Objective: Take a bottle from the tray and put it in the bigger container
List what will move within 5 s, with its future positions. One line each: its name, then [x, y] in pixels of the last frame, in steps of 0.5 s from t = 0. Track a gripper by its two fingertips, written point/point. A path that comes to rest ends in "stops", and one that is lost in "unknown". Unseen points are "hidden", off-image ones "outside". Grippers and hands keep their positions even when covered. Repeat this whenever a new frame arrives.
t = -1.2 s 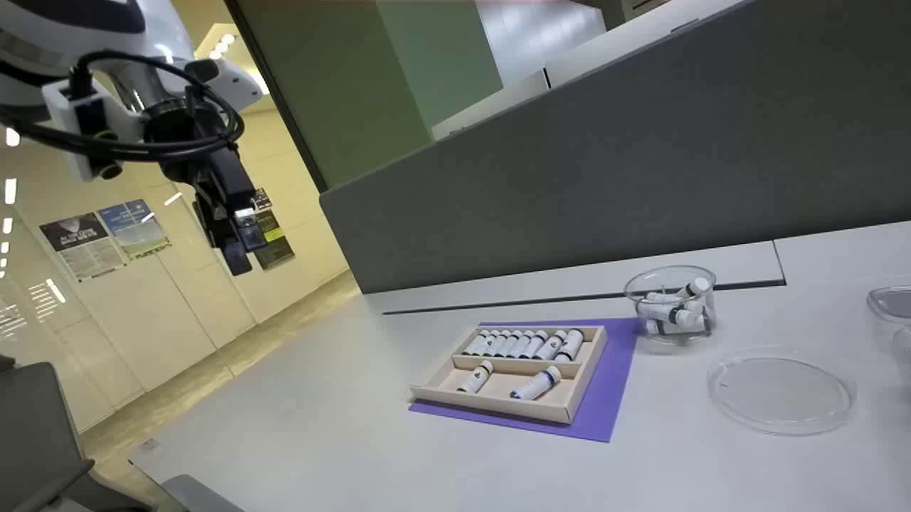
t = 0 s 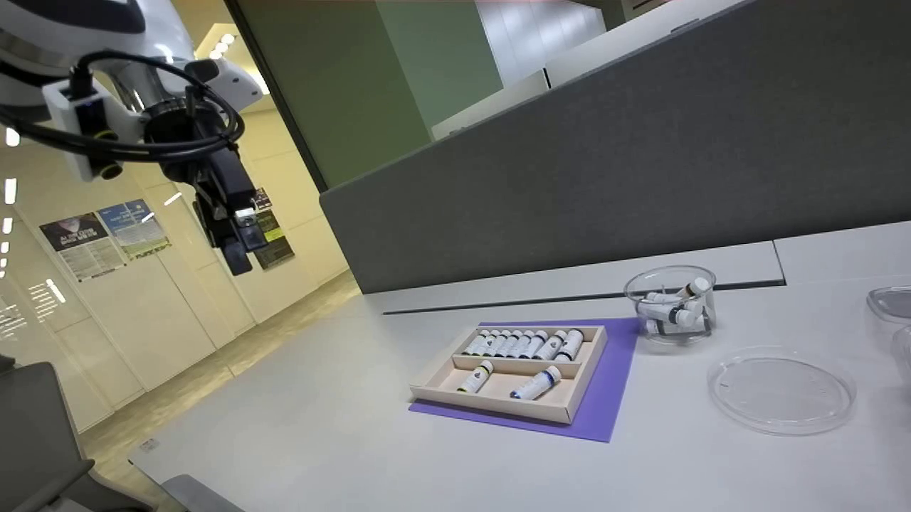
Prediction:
small white bottle with yellow-green band: [475, 378] [475, 378] [475, 378] [475, 378] [475, 378] [475, 378] [475, 378] [476, 378] [476, 377] [506, 363] [555, 339]
black two-finger gripper: [241, 272]/[258, 247] [303, 278]/[330, 260] [366, 284]/[402, 272] [412, 291]/[454, 285] [426, 298]/[466, 299] [438, 312]/[476, 319] [445, 352]/[480, 358] [456, 375]/[486, 378] [465, 374]/[484, 376] [502, 357]/[516, 359] [559, 328]/[573, 330]

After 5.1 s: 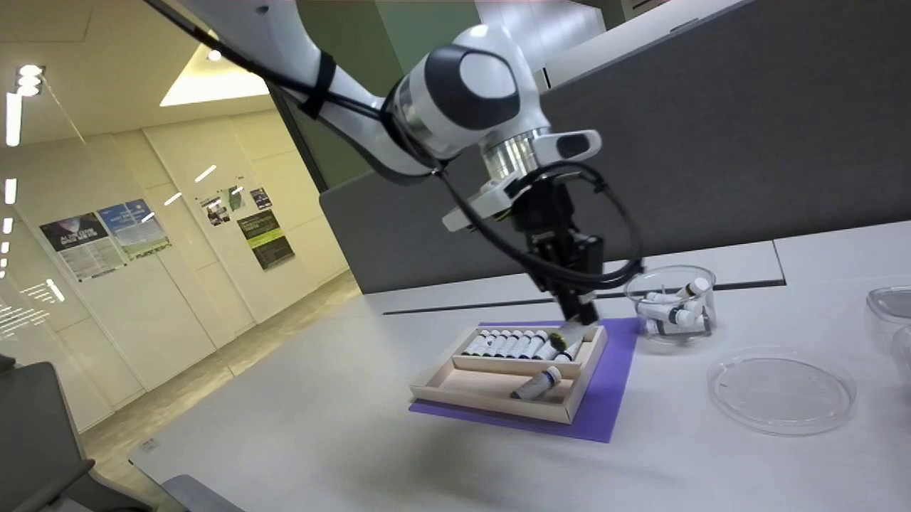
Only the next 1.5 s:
small white bottle with yellow-green band: [568, 333] [749, 318] [907, 304] hidden
black two-finger gripper: [574, 320]/[588, 323] [751, 296]/[761, 302] [905, 276]/[910, 284] outside

